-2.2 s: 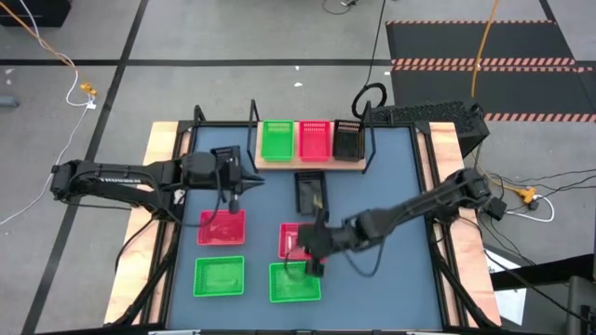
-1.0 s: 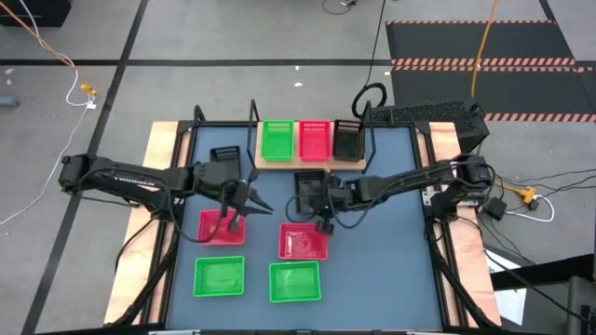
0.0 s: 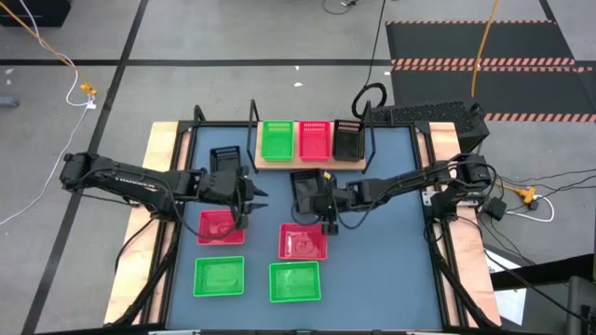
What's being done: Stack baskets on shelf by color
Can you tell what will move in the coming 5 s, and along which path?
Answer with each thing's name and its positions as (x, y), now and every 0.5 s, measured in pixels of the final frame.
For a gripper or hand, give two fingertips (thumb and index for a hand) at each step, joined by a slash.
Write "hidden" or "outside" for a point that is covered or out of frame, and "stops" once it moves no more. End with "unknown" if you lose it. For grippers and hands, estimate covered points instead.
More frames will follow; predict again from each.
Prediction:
black plastic basket: (308, 191) (306, 194) (302, 196) (327, 146) (344, 139) (350, 138) stops
red plastic basket: (303, 241) (302, 242) (302, 250) (302, 255) stops
green plastic basket: (294, 281) (294, 283) (296, 291) (297, 299) stops
robot's right gripper: (312, 212)/(312, 205) (312, 210)/(313, 206) (304, 225)/(304, 224) (338, 155)/(338, 154) (349, 150)/(349, 150) (351, 157)/(351, 155) (349, 154)/(350, 148) (343, 159)/(345, 153) (349, 159)/(350, 156) (353, 163)/(354, 160) (321, 193)/(321, 189)

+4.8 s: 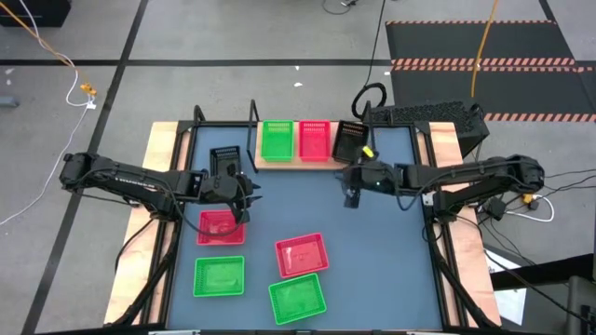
red plastic basket: (302, 255) (302, 255) (302, 255) (302, 255) (302, 255) (305, 247) (314, 208) (308, 169) (302, 130) (308, 118) (316, 125)
robot's left gripper: (261, 188)/(262, 197) (270, 206)/(269, 216) (276, 227)/(274, 236) (276, 225)/(275, 235) (277, 219)/(277, 228) (277, 218)/(277, 227) (275, 208)/(276, 218) (267, 195)/(269, 205) (266, 193)/(267, 203) (258, 192)/(260, 201) (258, 187)/(260, 196)
robot's right gripper: (332, 175)/(333, 171) (315, 247)/(314, 243) (328, 250)/(326, 248) (329, 242)/(324, 240) (320, 249)/(314, 248) (318, 246)/(317, 245) (323, 223)/(323, 223) (320, 194)/(320, 194) (294, 154)/(294, 154) (306, 139)/(306, 139) (317, 149)/(317, 149)

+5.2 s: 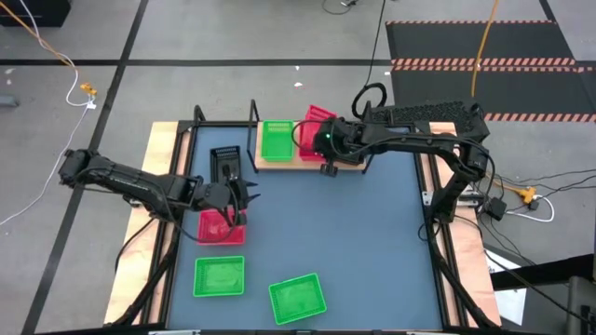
robot's left gripper: (258, 185)/(260, 194) (257, 184)/(259, 193) (253, 185)/(256, 193) (280, 200)/(282, 209) (294, 234)/(295, 243) (299, 252)/(301, 262) (298, 248)/(300, 258) (294, 242)/(297, 250) (288, 245)/(292, 254) (287, 265)/(288, 275) (283, 298)/(278, 308)
robot's right gripper: (317, 150)/(318, 149) (317, 151)/(320, 143) (307, 188)/(307, 180) (319, 244)/(316, 236) (334, 277)/(330, 270) (346, 291)/(341, 284) (343, 269)/(338, 261) (334, 282)/(325, 280) (323, 280)/(314, 282) (317, 270)/(310, 268) (329, 264)/(326, 255)

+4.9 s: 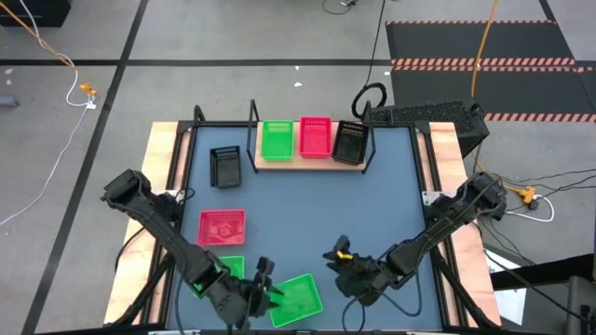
green plastic basket: (293, 300) (293, 300) (296, 299) (292, 258) (281, 173) (278, 125) (279, 127) (279, 129) stops
human hand: outside outside outside outside outside outside outside outside outside (314, 327)/(315, 308) (312, 308)/(316, 294)
robot's left gripper: (283, 295)/(279, 305) (284, 294)/(280, 304) (280, 278)/(277, 288) (247, 197)/(250, 205) (229, 181)/(235, 187) (240, 181)/(245, 189) (239, 174)/(244, 181) (237, 173)/(243, 180) (235, 173)/(241, 180) (234, 172)/(239, 179) (231, 164)/(237, 169)
robot's right gripper: (326, 264)/(323, 256) (326, 284)/(321, 280) (311, 288)/(305, 286) (302, 258)/(302, 258) (288, 179)/(288, 179) (274, 142)/(274, 142) (276, 145)/(276, 145) (279, 146)/(280, 143) (274, 162)/(274, 154) (282, 106)/(285, 97) (288, 112)/(291, 98)

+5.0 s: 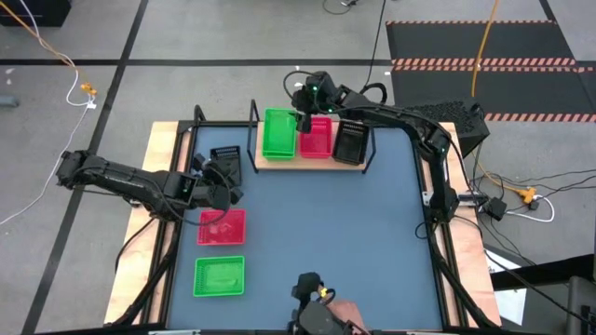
robot's left gripper: (231, 164)/(237, 169) (230, 162)/(237, 168) (230, 162)/(236, 168) (229, 163)/(235, 169) (224, 166)/(230, 172) (234, 178)/(239, 186) (226, 176)/(231, 184) (223, 169)/(228, 178) (222, 166)/(228, 173) (225, 171)/(230, 179) (226, 173)/(231, 181)
robot's right gripper: (288, 112)/(291, 98) (284, 110)/(285, 104) (283, 114)/(284, 111) (275, 117)/(275, 115) (251, 192)/(251, 181) (240, 214)/(240, 202) (229, 185)/(230, 173) (231, 185)/(232, 173) (235, 186)/(235, 175) (244, 189)/(244, 178) (232, 191)/(231, 180)

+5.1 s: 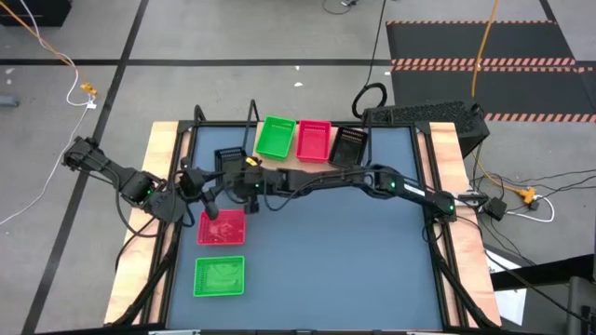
black plastic basket: (230, 167) (235, 174) (248, 178) (301, 162) (348, 138) (349, 143) (349, 145) (348, 147) (349, 145) (351, 140) (351, 140)
robot's right gripper: (232, 189)/(232, 178) (245, 190)/(246, 182) (254, 201)/(254, 200) (319, 171)/(319, 171) (353, 163)/(353, 163) (354, 166)/(354, 165) (353, 162)/(356, 156) (345, 174)/(348, 167) (359, 171)/(362, 166) (362, 155)/(366, 150) (337, 164)/(340, 159)

